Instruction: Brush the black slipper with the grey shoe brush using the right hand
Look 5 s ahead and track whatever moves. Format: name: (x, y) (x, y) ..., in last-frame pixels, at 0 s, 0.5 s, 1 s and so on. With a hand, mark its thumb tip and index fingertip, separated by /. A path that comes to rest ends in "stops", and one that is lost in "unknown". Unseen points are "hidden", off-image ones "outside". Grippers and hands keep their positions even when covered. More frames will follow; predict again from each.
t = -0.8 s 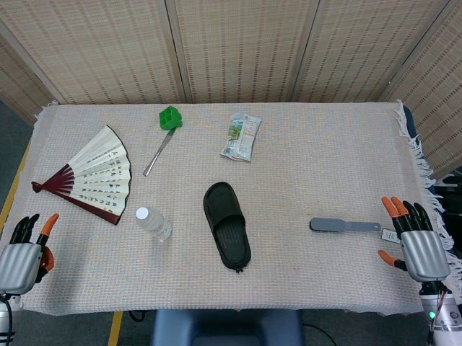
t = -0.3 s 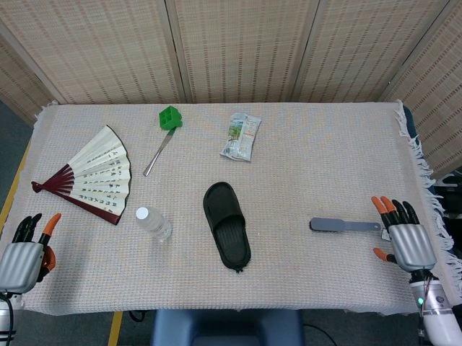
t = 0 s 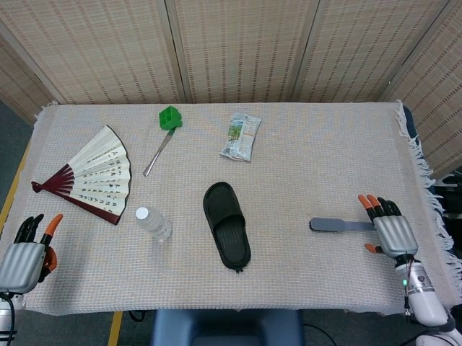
grey shoe brush: (342, 226) (342, 226) (342, 226) (342, 226) (342, 228) (342, 224) (339, 223) (339, 221) (335, 211) (325, 201) (294, 199)
right robot hand: (365, 245)/(359, 196) (352, 239)/(346, 216) (353, 238)/(350, 218) (355, 236)/(352, 221) (354, 235)/(353, 224) (353, 230)/(353, 221) (349, 229)/(350, 222) (349, 227)/(350, 220) (344, 220)/(347, 215) (330, 211)/(337, 207) (301, 207)/(308, 203)

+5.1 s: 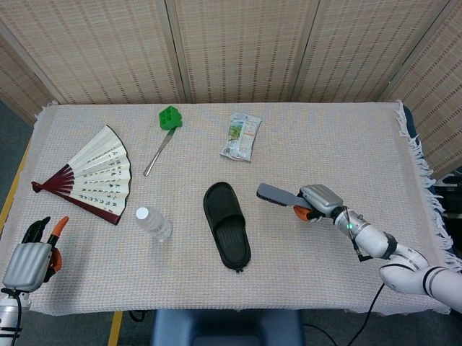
grey shoe brush: (287, 199) (253, 203) (237, 202) (258, 205) (248, 206) (247, 205) (241, 204) (252, 205) (265, 195) (305, 219) (309, 225)
right robot hand: (295, 207)/(301, 202) (263, 209)/(266, 203) (248, 208)/(250, 203) (269, 210)/(271, 205) (259, 211)/(261, 205) (258, 210)/(260, 204) (252, 210)/(254, 204) (263, 211)/(265, 205) (274, 203)/(279, 197) (314, 226)/(317, 219) (325, 230)/(322, 222)

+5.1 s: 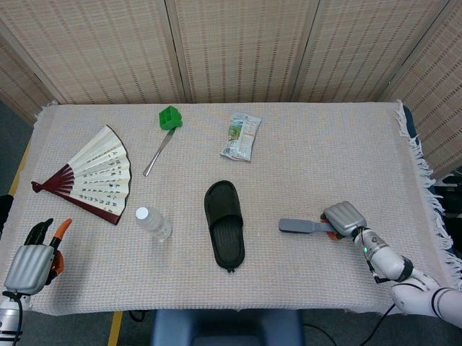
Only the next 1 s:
right robot hand: (327, 231)/(323, 223) (352, 231)/(336, 182) (378, 252)/(383, 199)

